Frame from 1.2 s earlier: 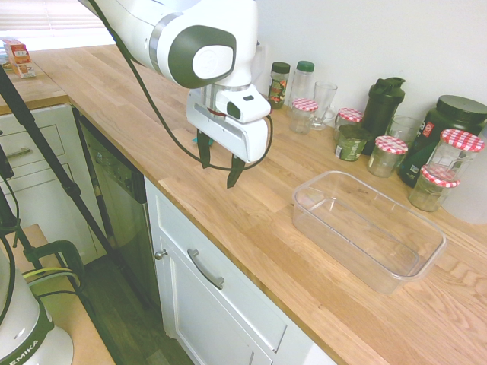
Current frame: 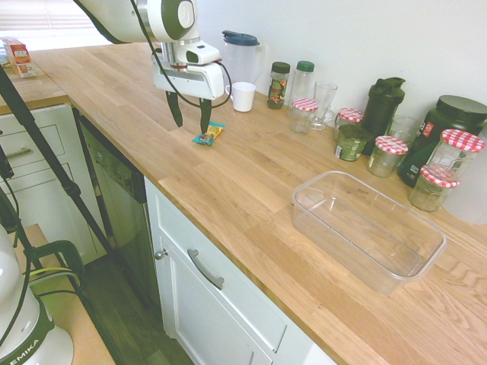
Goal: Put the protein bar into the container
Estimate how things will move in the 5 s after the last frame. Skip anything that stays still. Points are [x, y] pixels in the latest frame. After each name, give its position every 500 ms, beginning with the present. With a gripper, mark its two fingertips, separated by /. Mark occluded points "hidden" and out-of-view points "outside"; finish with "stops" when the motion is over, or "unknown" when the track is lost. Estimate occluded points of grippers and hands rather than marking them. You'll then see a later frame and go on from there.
teal and yellow protein bar: [208, 134] [208, 134] [208, 134] [208, 134] [208, 134] [211, 133] [225, 122] [265, 90] [317, 136] [332, 163] [335, 166]
gripper: [205, 129]/[182, 123] [213, 132]/[191, 127] [215, 133]/[192, 128] [221, 135]/[199, 130] [220, 137]/[197, 131] [218, 138]/[202, 133] [219, 123]/[211, 120] [271, 94]/[260, 89] [323, 147]/[311, 139] [337, 178]/[326, 170] [339, 176]/[328, 167]

